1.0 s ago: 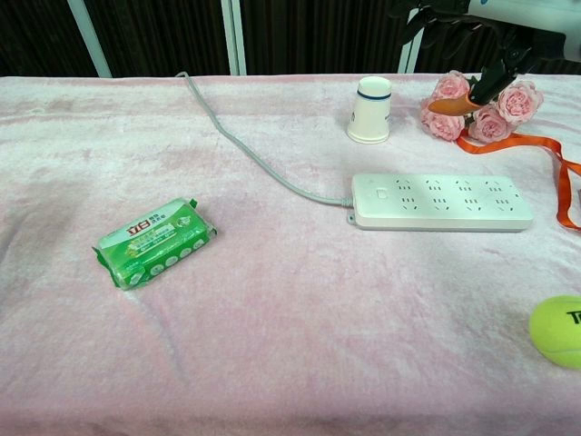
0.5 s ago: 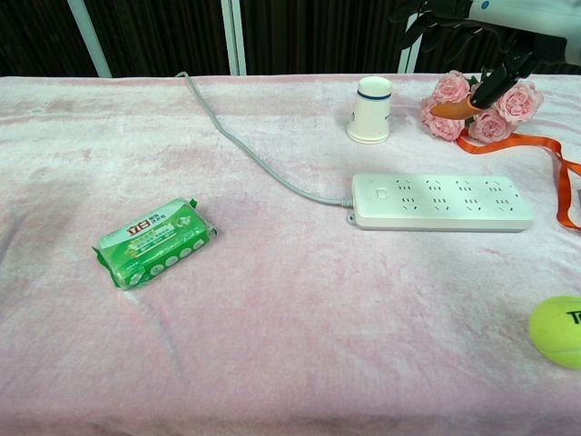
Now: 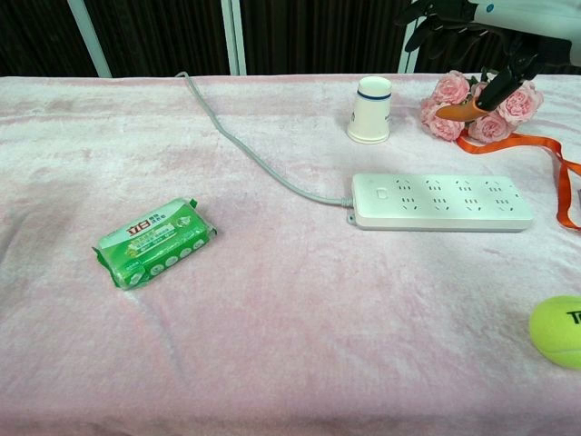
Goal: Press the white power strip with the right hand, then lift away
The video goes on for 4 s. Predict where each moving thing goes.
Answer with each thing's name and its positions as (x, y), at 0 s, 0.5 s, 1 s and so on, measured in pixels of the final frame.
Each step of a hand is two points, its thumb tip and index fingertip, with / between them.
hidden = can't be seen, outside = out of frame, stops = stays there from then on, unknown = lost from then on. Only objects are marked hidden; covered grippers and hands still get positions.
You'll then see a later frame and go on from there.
five-fingered robot hand: (436, 114)/(397, 23) (457, 106)/(411, 50) (458, 156)/(408, 142) (431, 189)/(389, 183) (423, 196)/(381, 191) (420, 201)/(379, 194) (420, 201)/(379, 194) (424, 198)/(383, 192) (452, 122)/(418, 54)

